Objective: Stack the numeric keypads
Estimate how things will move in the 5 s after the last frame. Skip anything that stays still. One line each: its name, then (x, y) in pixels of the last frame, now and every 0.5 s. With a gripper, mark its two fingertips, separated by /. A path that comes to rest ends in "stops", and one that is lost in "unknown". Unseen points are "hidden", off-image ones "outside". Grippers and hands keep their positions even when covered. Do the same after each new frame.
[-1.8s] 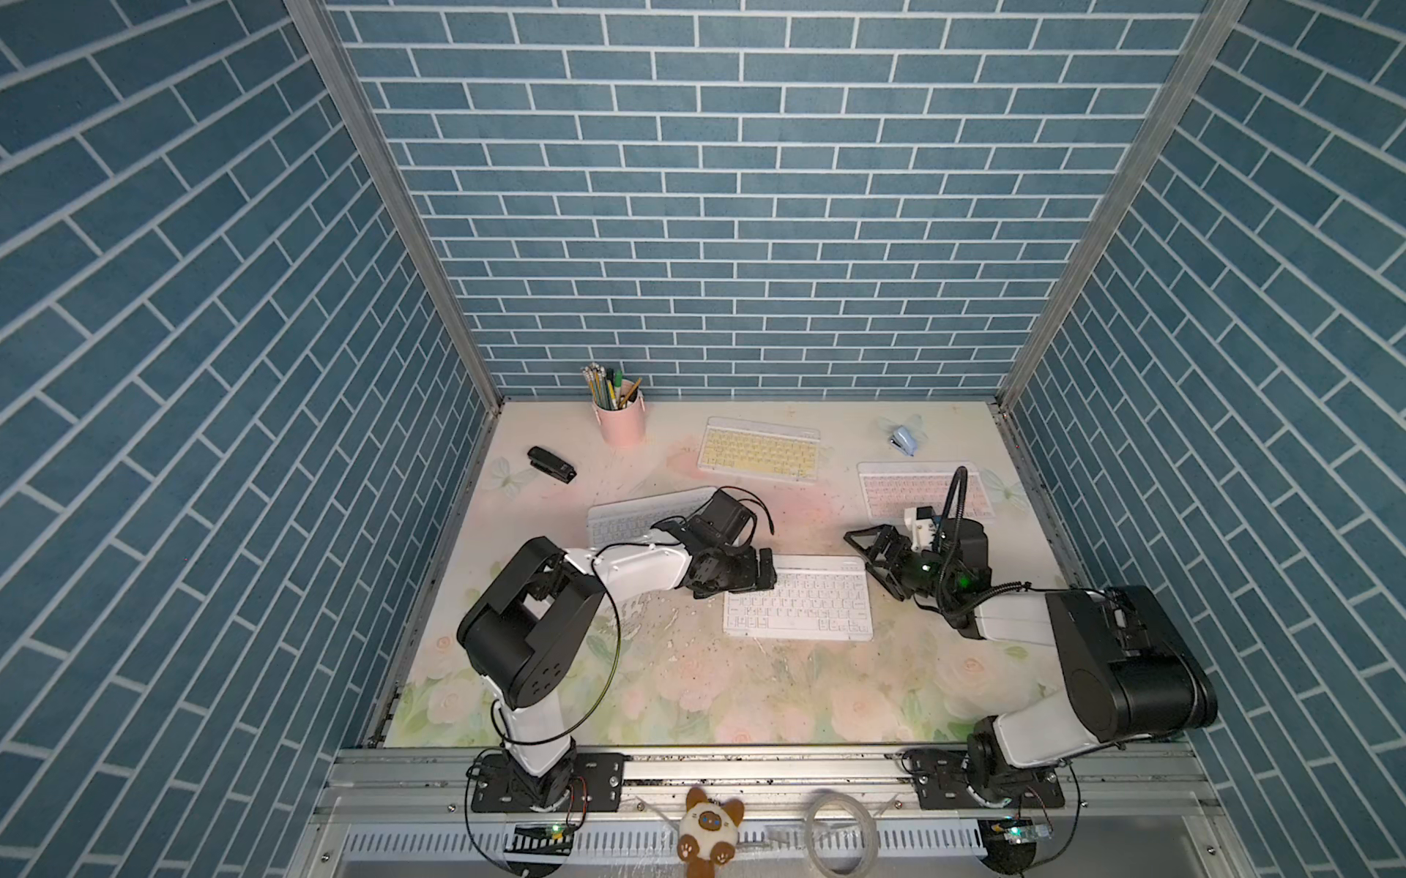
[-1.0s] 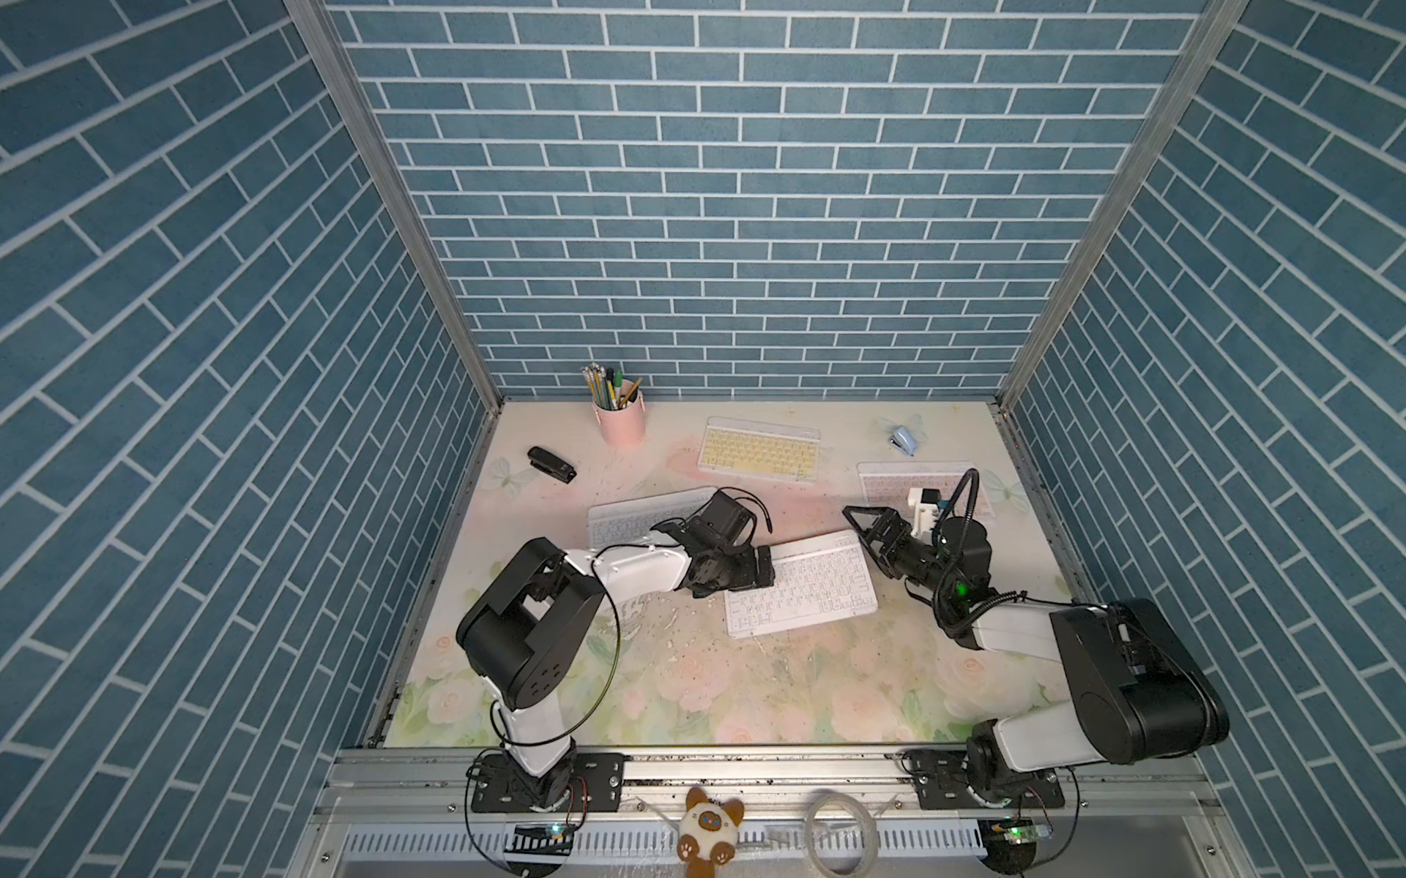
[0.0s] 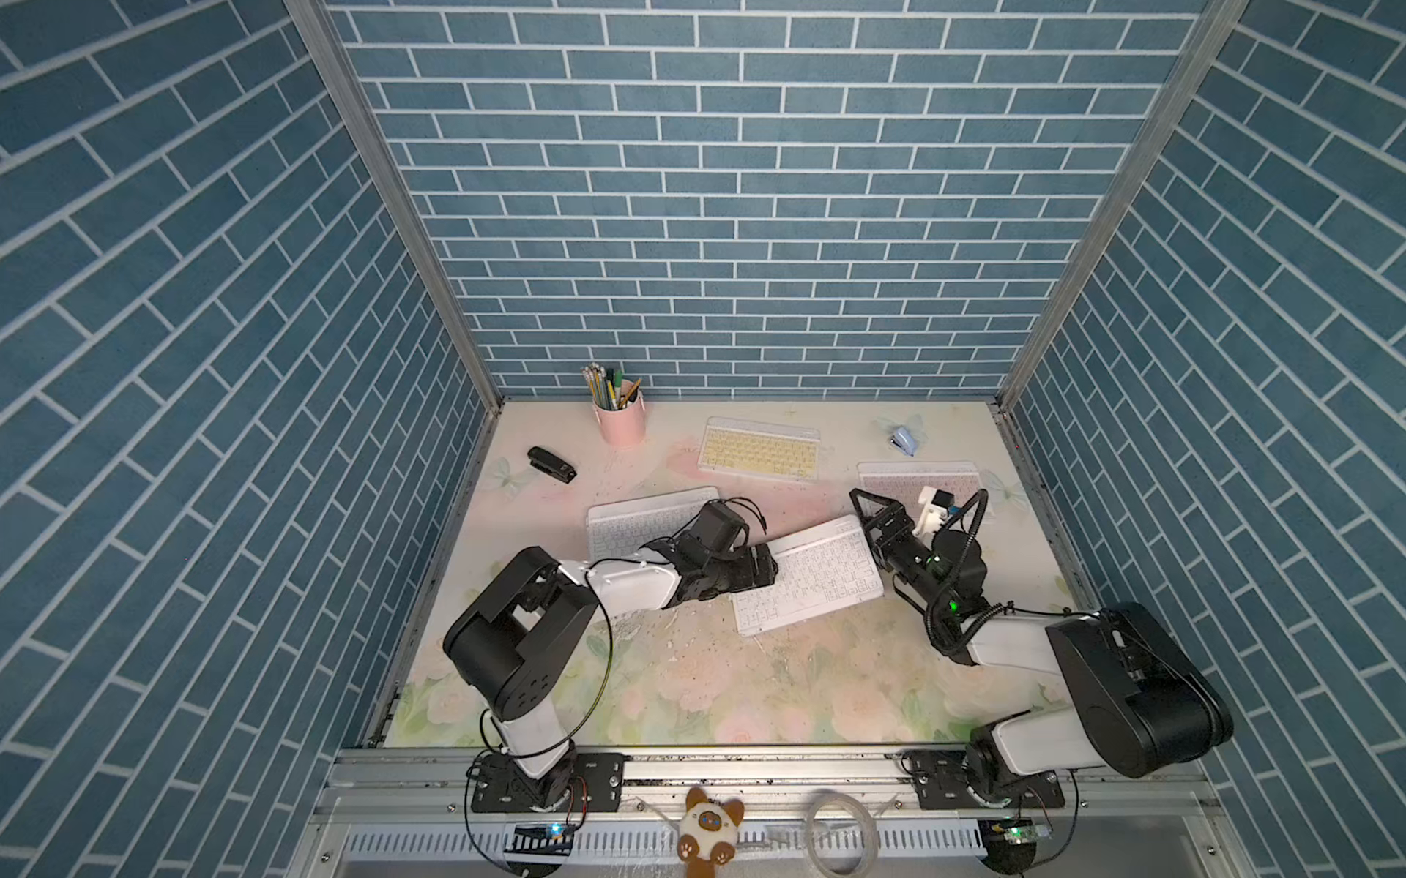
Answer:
white keyboard: (804, 575) (815, 597) stops
robot's right gripper: (853, 493)/(861, 520) (835, 504)/(840, 535) (890, 503)/(909, 538) (865, 557)/(896, 589) (858, 544)/(888, 573) (860, 542)/(884, 571) (856, 542)/(873, 570) (878, 531)/(898, 561) (870, 534)/(888, 562) stops

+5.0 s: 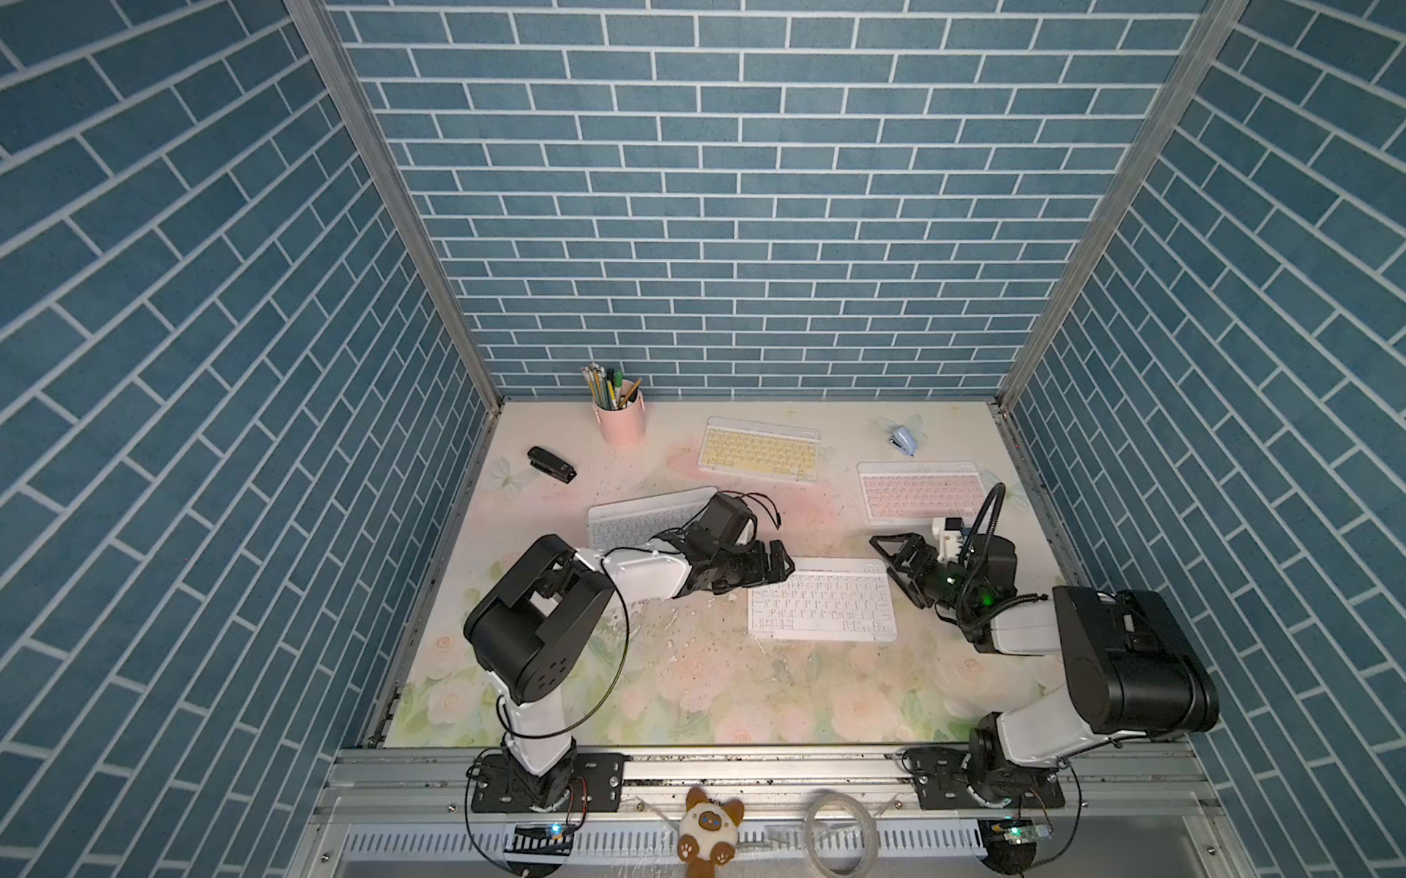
robot's right gripper: (872, 540)/(888, 568) (871, 536)/(885, 564) (870, 535)/(882, 560) (867, 533)/(876, 556) (878, 533)/(892, 561) (876, 533)/(887, 558) (874, 536)/(885, 561) (870, 527)/(879, 548) (866, 508)/(876, 526) (868, 504)/(879, 526) (869, 496)/(877, 520)

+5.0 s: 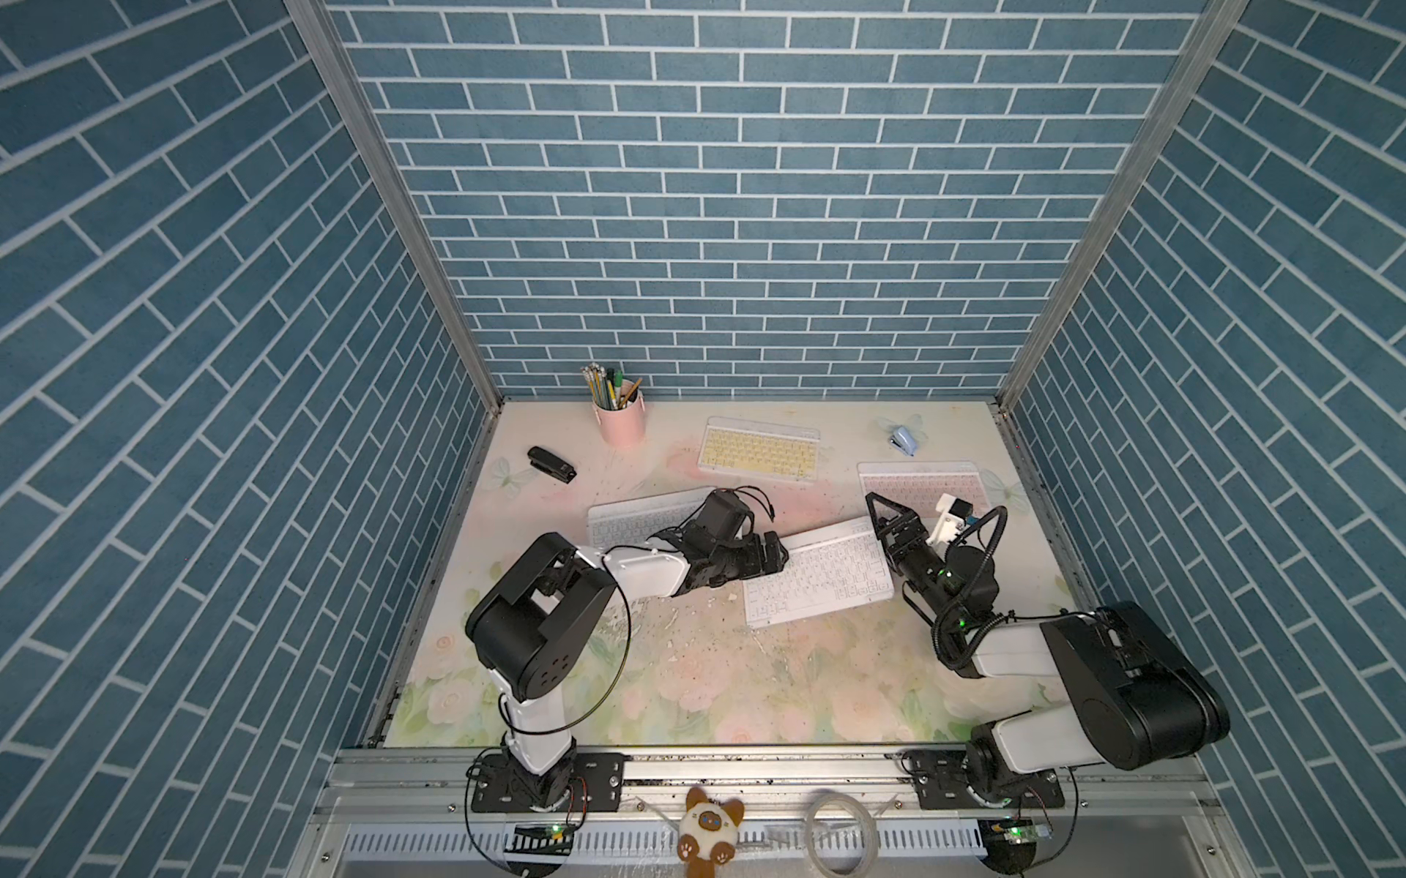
white keyboard: (815, 573) (811, 569) (806, 569) (803, 569) (800, 571) (801, 580) (798, 583) (799, 591) (801, 589) (794, 538) (751, 512)
robot's left gripper: (744, 569)/(788, 557) (742, 567)/(787, 556) (739, 565)/(783, 554) (735, 564)/(780, 553) (755, 563)/(798, 553) (760, 570)/(802, 561) (760, 570)/(802, 561) (760, 570)/(802, 561) (760, 570)/(802, 561) (762, 495)/(805, 488) (658, 481)/(697, 460)
robot's right gripper: (869, 496)/(877, 520) (870, 491)/(875, 516) (869, 491)/(871, 519) (866, 492)/(866, 524) (839, 507)/(839, 542) (842, 515)/(852, 548) (833, 527)/(849, 558) (836, 533)/(849, 562) (848, 567)/(851, 572) (848, 511)/(849, 513) (771, 457)/(771, 458)

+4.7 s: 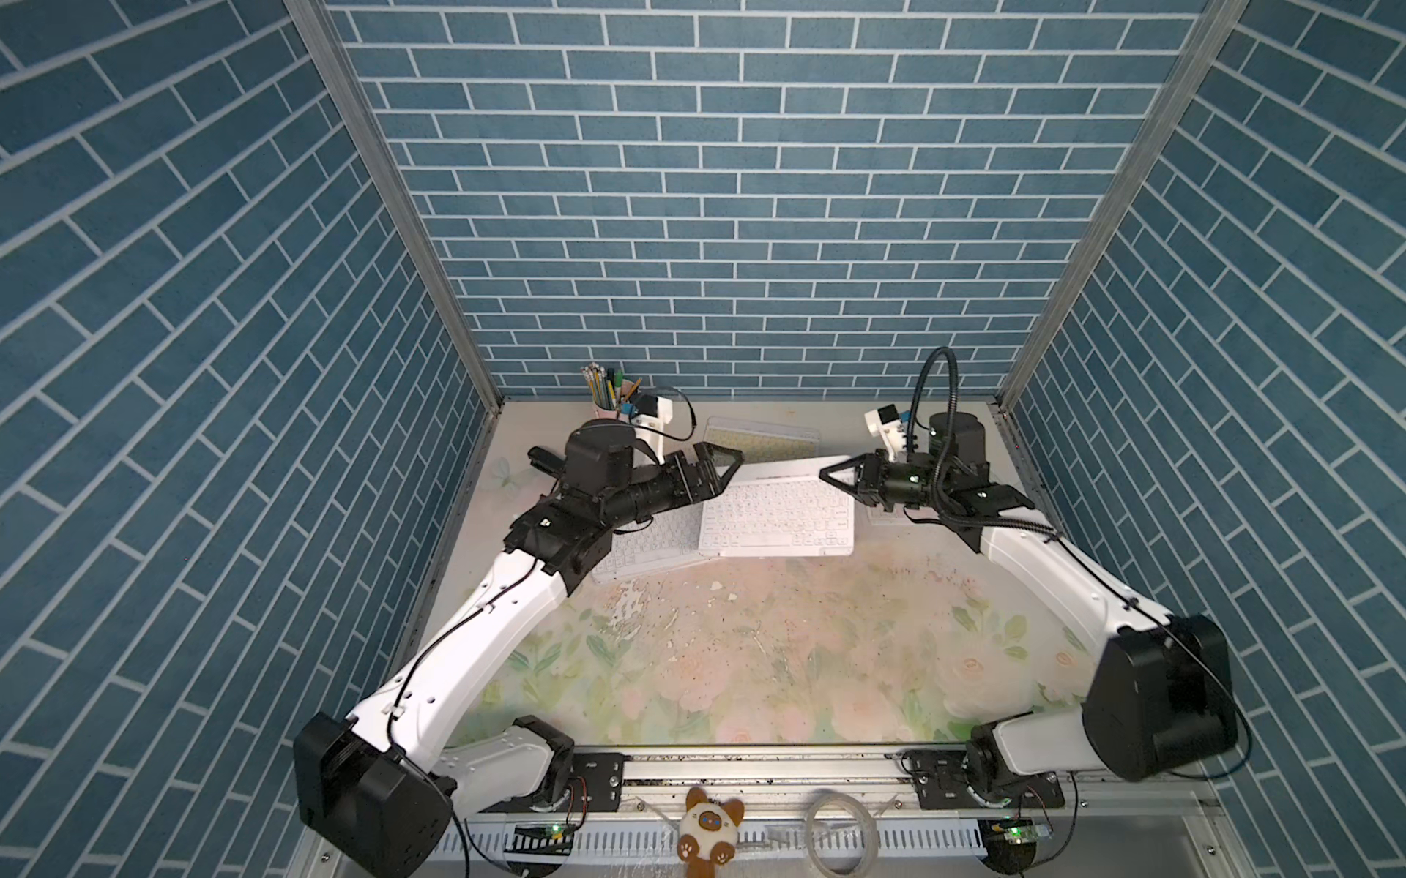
white keyboard: (778, 509) (727, 514) (677, 518) (657, 524) stops
robot's left gripper: (699, 470)/(741, 456) (648, 490)/(686, 468) (637, 502)/(673, 477) (638, 508)/(675, 483) (638, 510)/(675, 485) (639, 511)/(675, 485) (640, 509)/(676, 484) (642, 511)/(679, 486) (719, 476)/(765, 465) (804, 482)/(848, 474) (816, 488)/(858, 476)
robot's right gripper: (821, 474)/(822, 475) (734, 449)/(735, 449) (692, 467)/(692, 467) (684, 477)/(684, 479) (691, 484)/(694, 489) (697, 489)/(704, 495) (703, 488)/(715, 491) (711, 480)/(738, 482) (862, 432)/(904, 446) (971, 465)/(1014, 492) (951, 440)/(988, 462)

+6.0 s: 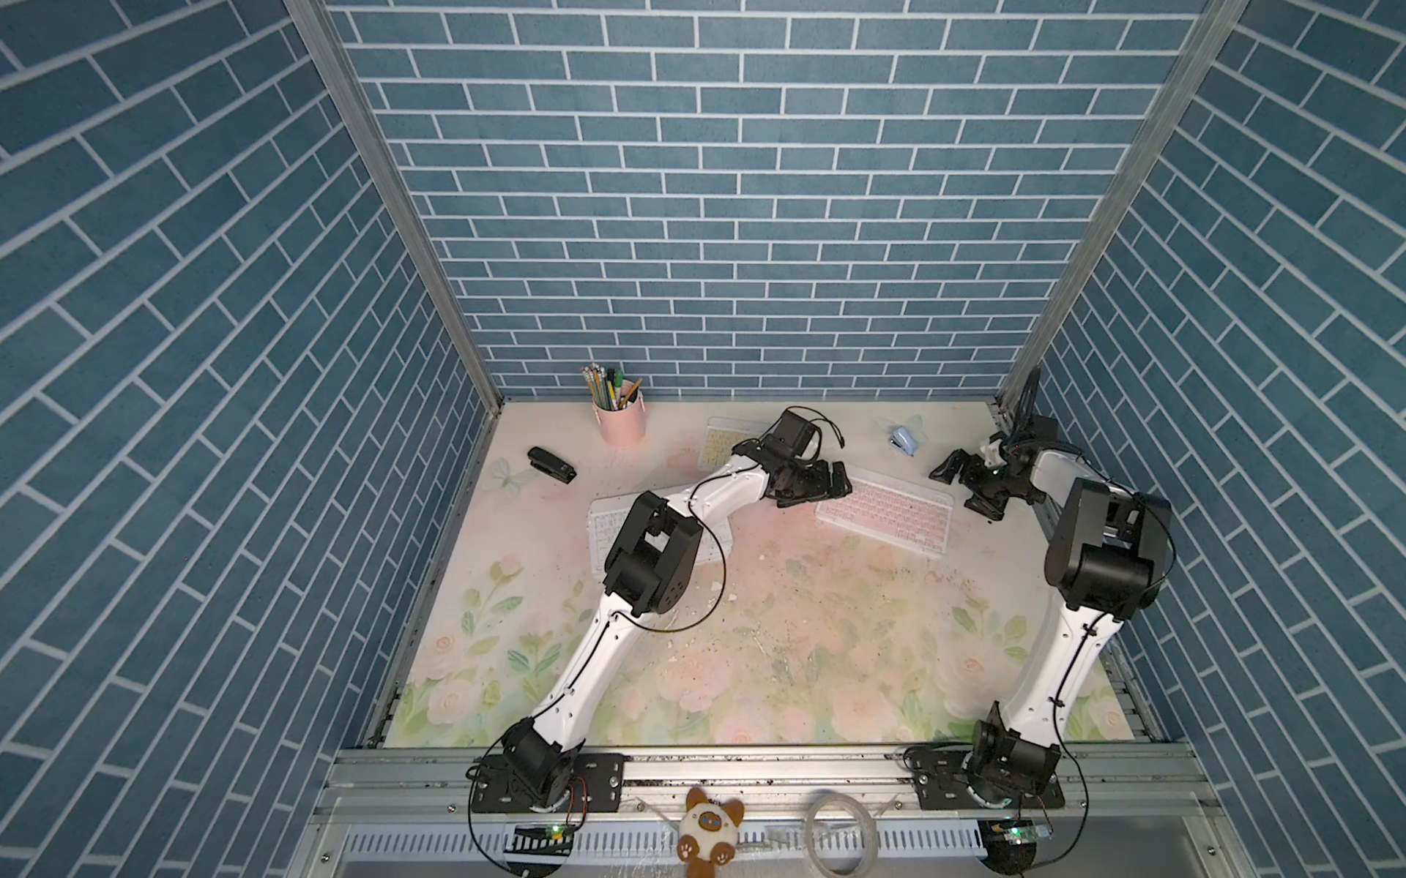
robot's right gripper: (932, 476)/(965, 503) (931, 464)/(953, 496) (934, 468)/(954, 501) (940, 470)/(956, 506) (939, 466)/(951, 502) (939, 466)/(950, 501) (942, 465)/(953, 500) (934, 464)/(945, 498) (929, 471)/(940, 501) (930, 458)/(939, 485) (929, 461)/(938, 484)

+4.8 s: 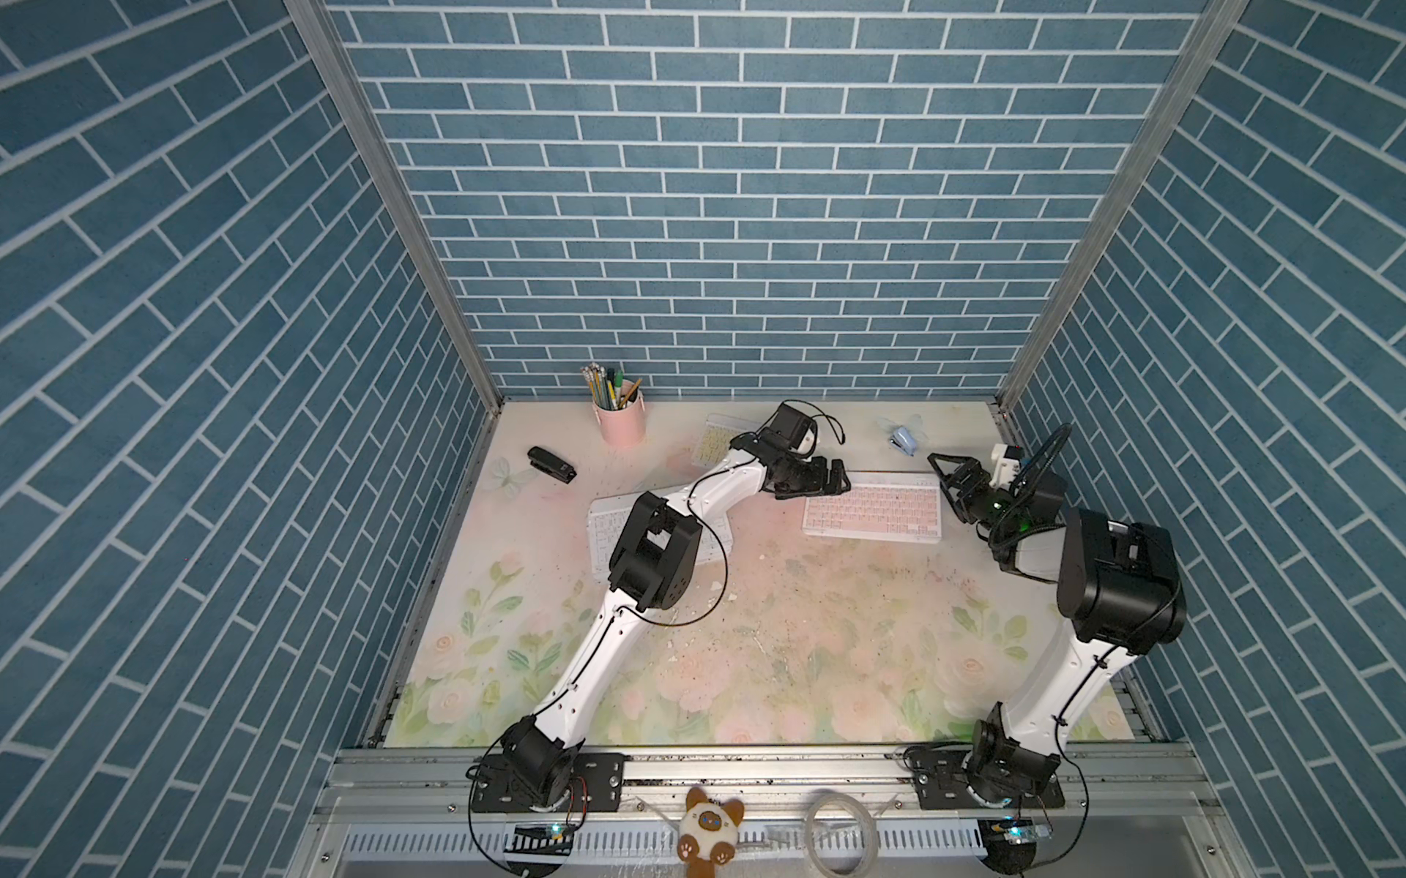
pink keyboard: (872, 507) (868, 506) (862, 502) (859, 493) (851, 490) (856, 494) (814, 464) (755, 481) (697, 497) (660, 512) (659, 522)
robot's left gripper: (807, 491)/(849, 487) (804, 489)/(845, 485) (802, 488)/(843, 484) (800, 487)/(841, 482) (798, 484)/(838, 478) (804, 487)/(847, 475) (660, 419)/(704, 399) (615, 485)/(656, 458) stops
robot's right gripper: (930, 456)/(939, 481) (926, 463)/(934, 482) (923, 462)/(931, 478) (905, 441)/(910, 459) (899, 451)/(901, 459) (916, 455)/(917, 457) (846, 414)/(847, 415) (727, 432)/(727, 434) (704, 455)/(705, 457) (696, 460)/(696, 462) (695, 475)/(698, 482)

